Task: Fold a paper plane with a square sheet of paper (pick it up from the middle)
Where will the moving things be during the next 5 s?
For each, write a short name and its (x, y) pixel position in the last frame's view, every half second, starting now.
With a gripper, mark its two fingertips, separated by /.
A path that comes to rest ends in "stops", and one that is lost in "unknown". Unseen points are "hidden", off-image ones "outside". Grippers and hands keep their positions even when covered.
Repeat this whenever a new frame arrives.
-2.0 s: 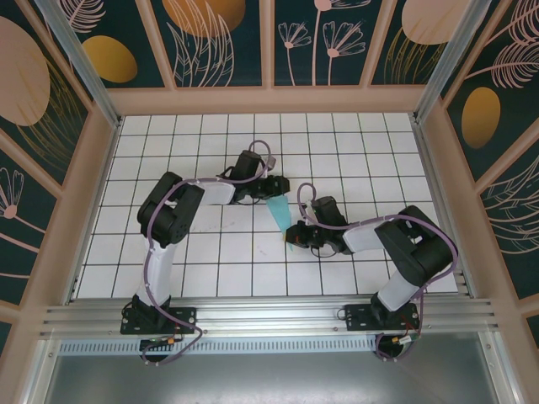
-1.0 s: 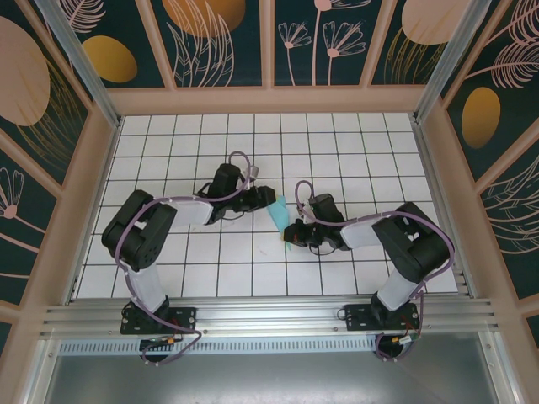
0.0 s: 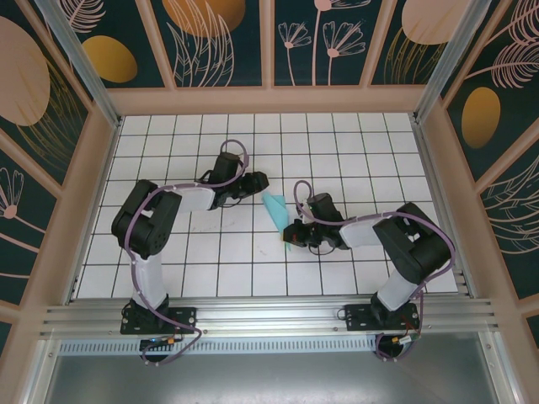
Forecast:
robot's left gripper: (257, 186)/(266, 182) (250, 192)/(261, 187) (259, 207)/(274, 201) (264, 211)/(275, 206) (261, 213)/(265, 211) (258, 215)/(263, 214) stops
robot's right gripper: (282, 238)/(283, 238) (287, 216)/(294, 218) (292, 222)/(299, 225) (289, 221)/(295, 224) (285, 221)/(291, 224) (284, 219)/(291, 221) (284, 218)/(291, 219) (284, 217)/(290, 218) (285, 217)/(292, 218) (287, 216)/(294, 217) (292, 213)/(299, 215)

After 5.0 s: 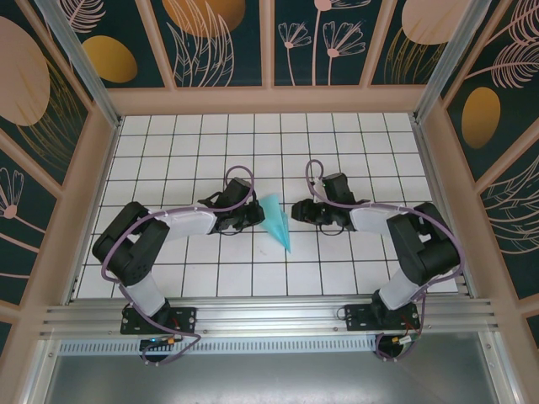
turquoise folded paper: (274, 218) (274, 218) (273, 219) (269, 220) (269, 220) (269, 220) (269, 220) (278, 207) (291, 193) (296, 190) (296, 190)
robot's left gripper: (260, 216)/(262, 216) (260, 216)/(262, 216) (258, 216)/(260, 216) (254, 215)/(256, 214) (254, 215)/(256, 215) (255, 215)/(257, 215) (255, 215)/(257, 215) (249, 205)/(262, 202) (221, 190)/(243, 180) (208, 197)/(231, 184) (208, 197)/(232, 185)
robot's right gripper: (292, 213)/(299, 215) (295, 212)/(302, 214) (292, 213)/(302, 216) (278, 217)/(287, 220) (268, 223)/(279, 225) (267, 228)/(276, 228) (268, 230)/(273, 229) (276, 223)/(277, 223) (298, 186)/(298, 186) (299, 195)/(300, 195) (297, 194)/(299, 194)

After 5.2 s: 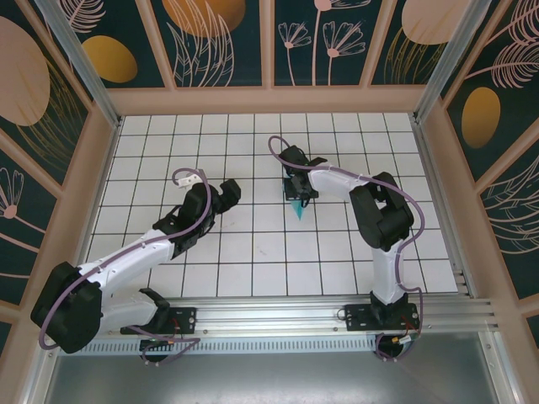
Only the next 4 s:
robot's left gripper: (208, 198)/(232, 185) (208, 199)/(232, 186) (211, 200)/(235, 189) (191, 192)/(219, 182) (139, 198)/(170, 185) (141, 195)/(172, 188) (135, 191)/(164, 182) stops
robot's right gripper: (298, 194)/(299, 194) (296, 195)/(300, 195) (292, 193)/(303, 193) (319, 158)/(345, 162) (370, 190)/(395, 198) (363, 186)/(391, 191) stops

